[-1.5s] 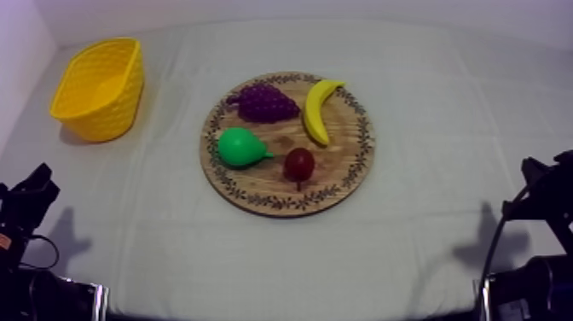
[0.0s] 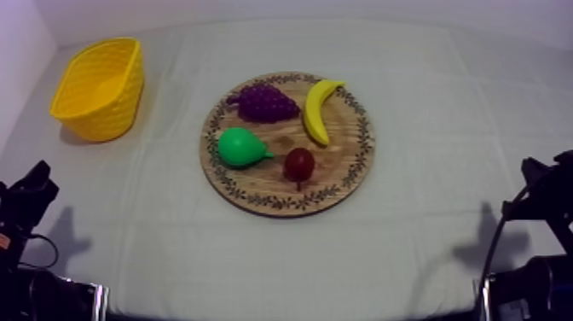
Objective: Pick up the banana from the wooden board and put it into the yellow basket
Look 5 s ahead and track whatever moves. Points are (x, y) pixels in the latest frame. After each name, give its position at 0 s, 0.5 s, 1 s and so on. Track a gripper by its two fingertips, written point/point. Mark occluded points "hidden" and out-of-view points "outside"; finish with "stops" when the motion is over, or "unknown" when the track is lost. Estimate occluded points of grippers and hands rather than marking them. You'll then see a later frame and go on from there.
yellow banana: (316, 109) (316, 109) (316, 109) (316, 109) (316, 109) (316, 109) (316, 109) (316, 109) (316, 109) (316, 109) (315, 97)
robot's left gripper: (46, 167)/(46, 167) (41, 129)/(42, 129) (73, 20)/(74, 20) outside (261, 31)/(268, 31) (291, 61)/(298, 61) (305, 67)/(315, 68) (288, 83)/(338, 86) (292, 99)/(341, 102) (299, 106)/(340, 108) (305, 110)/(327, 111)

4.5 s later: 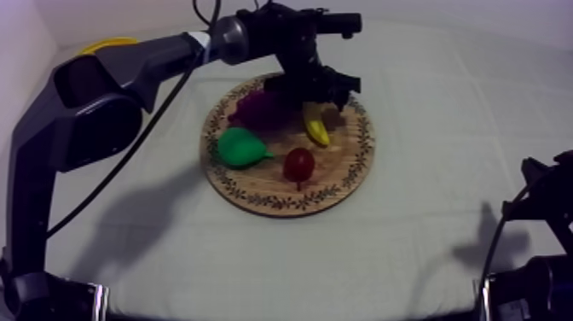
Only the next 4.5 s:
yellow banana: (316, 109) (315, 97) (313, 84) (223, 74) (133, 64) (68, 63) (96, 91) stops
robot's left gripper: (299, 106)/(340, 108) (305, 110)/(327, 111) (298, 80)/(319, 79) (200, 13)/(222, 7) (84, 38)/(102, 32) (55, 64)/(71, 59) (48, 66)/(80, 60) (36, 57)/(62, 49) (15, 93)/(18, 92) (36, 157)/(36, 157)

